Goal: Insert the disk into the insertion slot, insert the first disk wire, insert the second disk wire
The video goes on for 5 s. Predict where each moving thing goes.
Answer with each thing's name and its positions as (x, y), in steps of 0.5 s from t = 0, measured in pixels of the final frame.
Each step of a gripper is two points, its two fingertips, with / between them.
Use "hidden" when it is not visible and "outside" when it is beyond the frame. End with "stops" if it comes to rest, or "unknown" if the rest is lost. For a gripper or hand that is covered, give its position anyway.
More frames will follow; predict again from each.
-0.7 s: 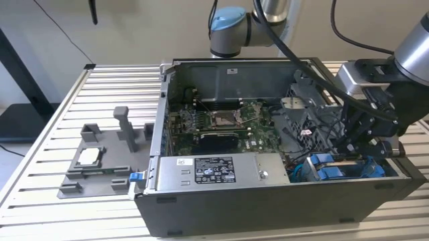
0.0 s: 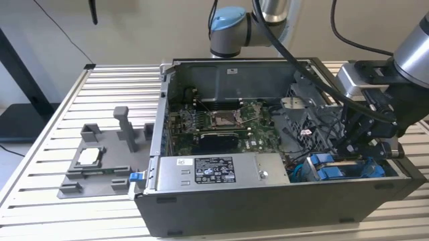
gripper: (340, 147)/(342, 150) (341, 148)/(342, 150) (341, 148)/(342, 151) (340, 148)/(342, 151) (340, 149)/(341, 152) (340, 150)/(341, 153) (340, 150)/(341, 153) (339, 150)/(341, 153) (338, 146)/(343, 156) (342, 141)/(346, 150) (345, 137)/(349, 147)

